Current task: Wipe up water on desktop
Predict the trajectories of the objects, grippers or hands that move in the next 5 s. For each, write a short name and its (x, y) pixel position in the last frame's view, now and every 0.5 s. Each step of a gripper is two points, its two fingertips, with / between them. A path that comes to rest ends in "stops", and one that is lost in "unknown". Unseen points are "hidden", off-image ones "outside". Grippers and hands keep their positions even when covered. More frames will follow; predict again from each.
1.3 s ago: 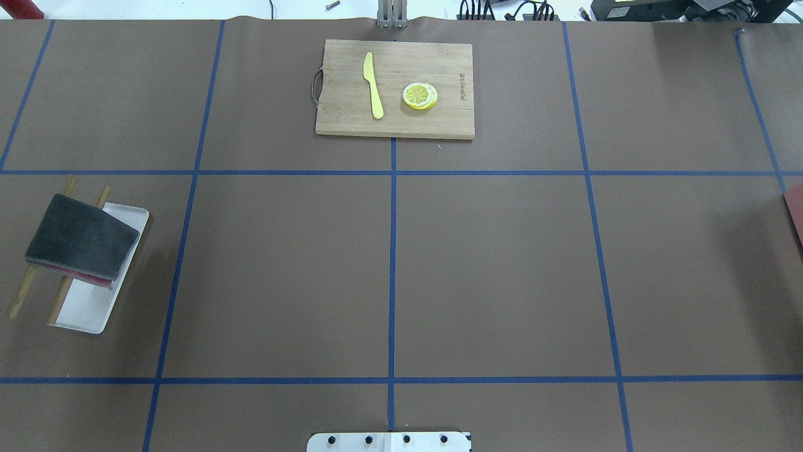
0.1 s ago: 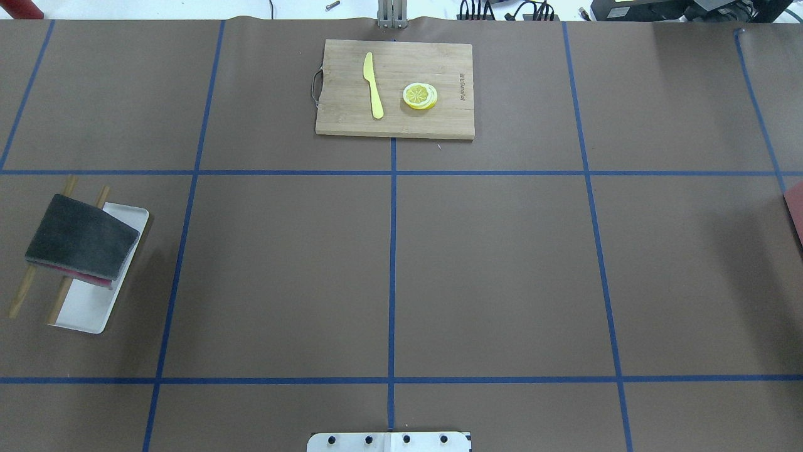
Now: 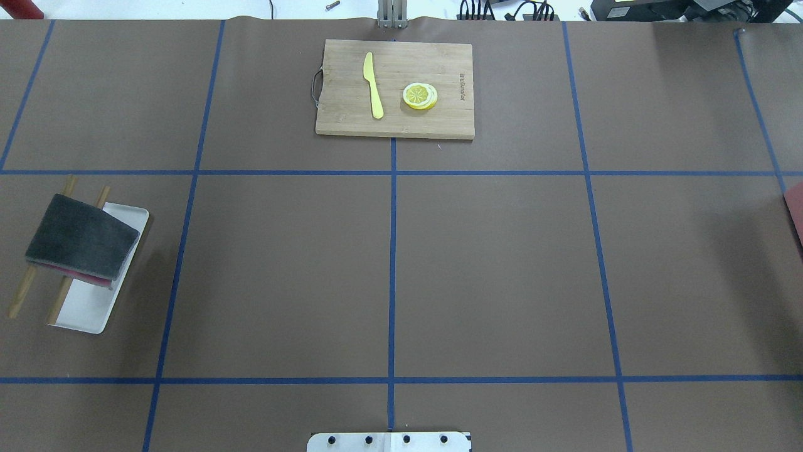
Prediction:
grey and pink cloth: (82, 240) (82, 240) (82, 240) (82, 240) (82, 240) (82, 240) (82, 240) (81, 239) (78, 231) (75, 220) (93, 178)
robot's left gripper: outside outside outside outside outside (12, 188)/(50, 190) (45, 201)/(66, 203) (53, 205)/(62, 206) (54, 206)/(56, 206) (47, 187)/(48, 187) (63, 145)/(65, 145)

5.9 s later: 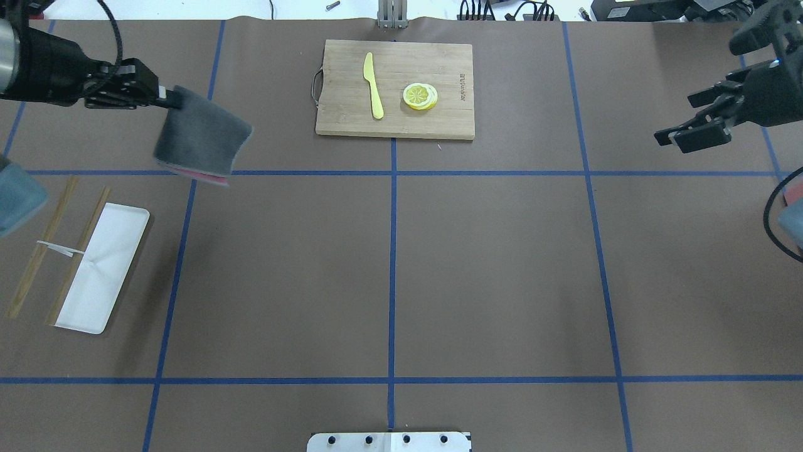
grey and pink cloth: (202, 136) (287, 150) (359, 195) (395, 220) (403, 225) (407, 227) (411, 224) (449, 208) (489, 188) (535, 151) (593, 135)
robot's left gripper: (179, 102)/(180, 101) (273, 113)/(275, 113) (352, 162)/(354, 162) (392, 191)/(394, 191) (404, 197)/(405, 197) (406, 197)/(407, 197) (406, 197)/(407, 197) (393, 189)/(405, 189) (323, 150)/(363, 147) (217, 87)/(258, 81) (60, 79)/(107, 87)
robot's right gripper: (658, 137)/(689, 102) (560, 156)/(582, 112) (497, 196)/(509, 144) (457, 226)/(466, 173) (446, 240)/(454, 190) (446, 233)/(451, 204) (452, 220)/(452, 218) (453, 214)/(453, 213) (480, 158)/(480, 157) (541, 105)/(542, 104) (640, 94)/(642, 93)

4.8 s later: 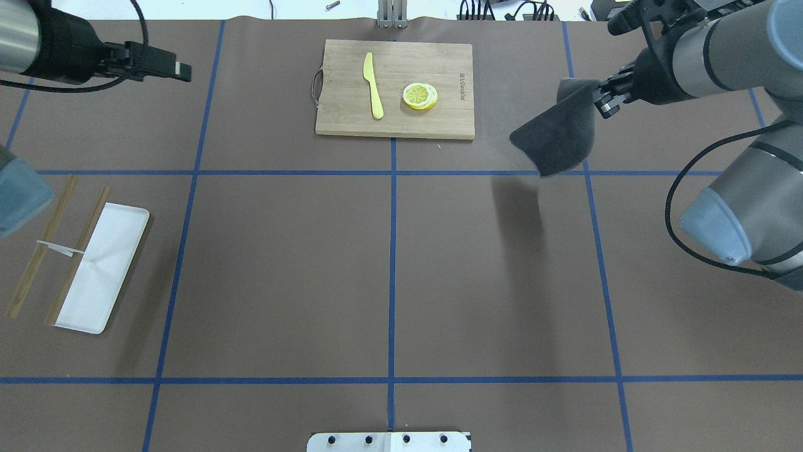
grey and pink cloth: (558, 132) (628, 137) (644, 151) (658, 172) (652, 212) (643, 243) (652, 245) (737, 240) (737, 228) (656, 228) (571, 246)
robot's left gripper: (142, 74)/(187, 76) outside/(9, 90) outside outside outside stops
robot's right gripper: (595, 94)/(596, 93) (667, 101)/(669, 100) (687, 112)/(688, 112) (708, 143)/(709, 142) (712, 210)/(713, 209) (640, 249)/(642, 249) (686, 248)/(687, 247) (798, 237)/(799, 236) (770, 209)/(772, 208) (622, 209)/(623, 208) (538, 236)/(539, 236)

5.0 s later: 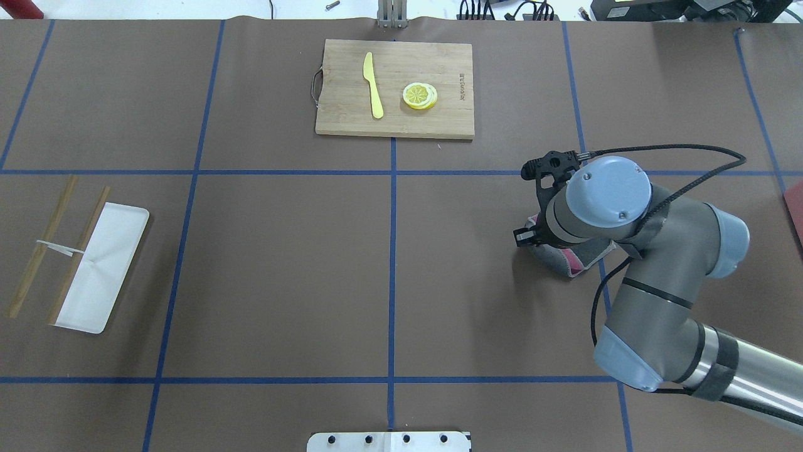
grey and pink cloth: (567, 247) (604, 246) (682, 249) (746, 251) (723, 250) (637, 266) (585, 279) (603, 280) (687, 252) (754, 221) hidden
robot's right gripper: (541, 238)/(542, 238) (649, 262)/(650, 261) (773, 260)/(774, 259) outside (750, 218)/(751, 217) (618, 238)/(619, 238) (567, 255)/(568, 255) (649, 263)/(651, 262) (771, 237)/(773, 236) outside outside

